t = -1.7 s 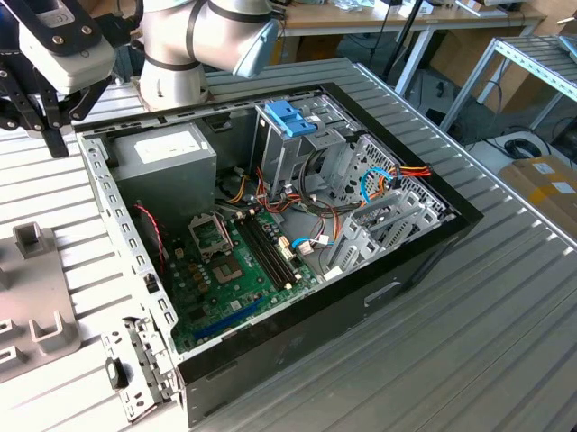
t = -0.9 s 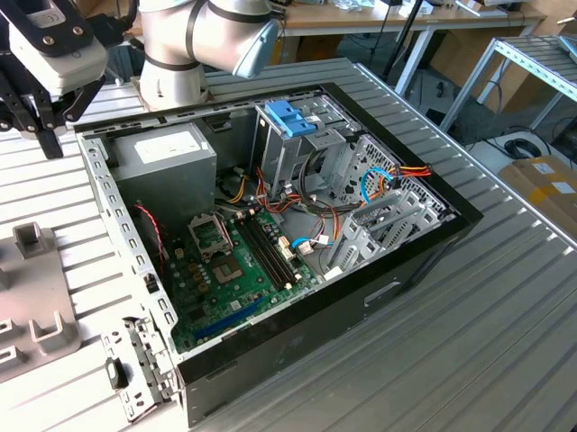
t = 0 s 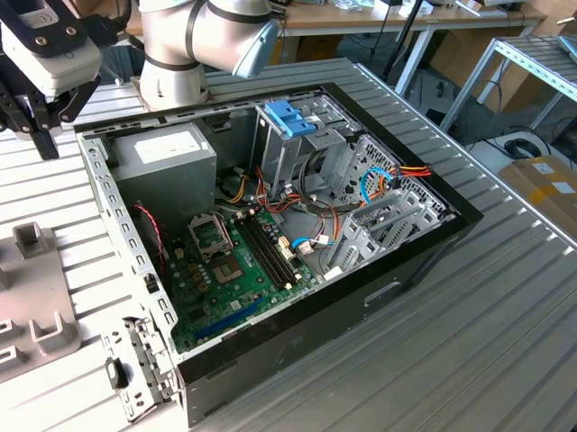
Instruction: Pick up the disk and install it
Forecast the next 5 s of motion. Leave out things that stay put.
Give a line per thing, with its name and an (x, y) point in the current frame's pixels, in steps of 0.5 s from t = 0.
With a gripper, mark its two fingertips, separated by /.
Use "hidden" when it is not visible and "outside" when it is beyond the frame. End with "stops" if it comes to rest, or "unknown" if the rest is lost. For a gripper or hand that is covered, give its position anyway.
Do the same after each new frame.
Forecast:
black two-finger gripper: (46, 159)/(55, 158) (43, 160)/(52, 158) (39, 161)/(48, 159) (35, 161)/(44, 160) (31, 162)/(40, 161) (28, 162)/(37, 161) (25, 163)/(35, 162) (7, 167)/(15, 165) (0, 169)/(4, 167) (0, 169)/(1, 168) outside

